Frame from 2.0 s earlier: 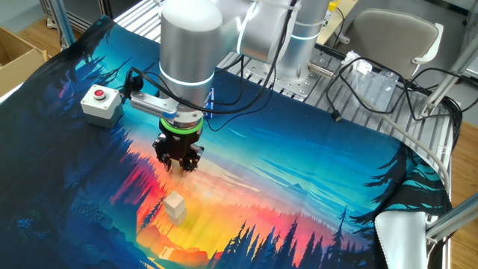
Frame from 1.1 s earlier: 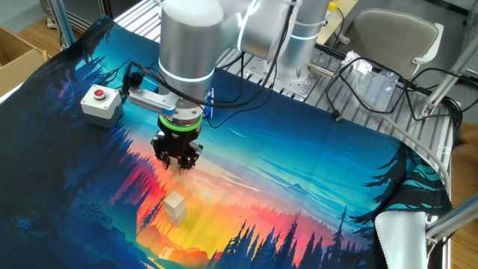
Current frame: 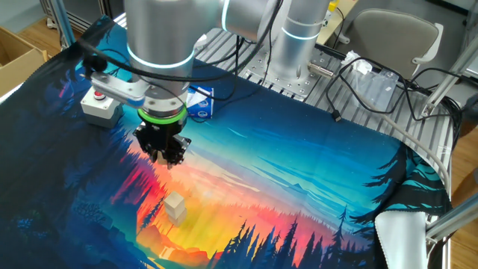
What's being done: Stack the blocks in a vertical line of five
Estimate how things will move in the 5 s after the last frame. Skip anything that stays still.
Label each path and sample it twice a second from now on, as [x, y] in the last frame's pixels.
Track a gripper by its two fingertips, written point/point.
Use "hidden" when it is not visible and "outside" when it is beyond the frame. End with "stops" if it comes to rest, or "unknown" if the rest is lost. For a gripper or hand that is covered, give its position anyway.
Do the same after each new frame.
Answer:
wooden block: [162, 157] [161, 157] [160, 156] [161, 160] [164, 170] [166, 179] [169, 182] [171, 184] [173, 187] [173, 189] [173, 191]
gripper: [168, 166]/[157, 161] [164, 164]/[153, 157] [166, 163]/[155, 155] [169, 167]/[160, 157] [171, 179]/[163, 168] [171, 185]/[163, 174] [172, 186]/[163, 176] [172, 195]/[163, 185] [173, 198]/[164, 188] [173, 200]/[164, 190] [173, 202]/[164, 192]

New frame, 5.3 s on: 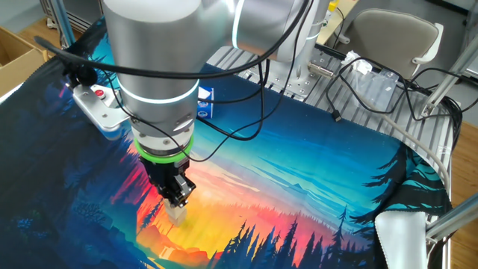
gripper: [173, 203]/[163, 194] [171, 204]/[161, 194] [175, 203]/[166, 193] [175, 203]/[166, 194] [175, 203]/[166, 193] [176, 204]/[166, 193] [179, 207]/[164, 189] [179, 200]/[157, 176] [174, 183]/[152, 164] [169, 155]/[149, 139] [169, 141]/[149, 125]

